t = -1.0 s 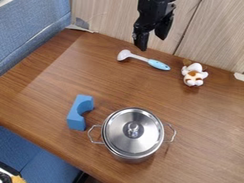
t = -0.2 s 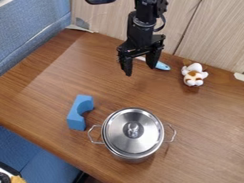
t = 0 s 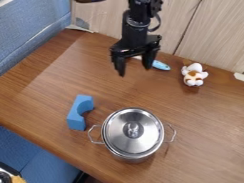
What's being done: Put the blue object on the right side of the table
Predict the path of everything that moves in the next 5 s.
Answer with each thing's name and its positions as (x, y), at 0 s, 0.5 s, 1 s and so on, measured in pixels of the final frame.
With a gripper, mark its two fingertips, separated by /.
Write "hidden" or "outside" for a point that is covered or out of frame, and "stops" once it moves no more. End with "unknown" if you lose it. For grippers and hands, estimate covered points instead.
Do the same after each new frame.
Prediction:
blue arch block: (79, 112) (79, 112) (79, 112) (79, 112) (80, 112) (81, 106) (112, 94) (163, 91) (180, 94) (190, 98) (192, 100)
black robot gripper: (122, 76)/(148, 70) (81, 83)/(113, 81) (56, 98)/(87, 100) (61, 112)/(86, 114) (68, 115)/(83, 114) (70, 112)/(85, 108) (102, 100)/(117, 94) (152, 98)/(168, 91) (166, 101)/(186, 95) (172, 105)/(198, 100) (171, 102)/(200, 101)

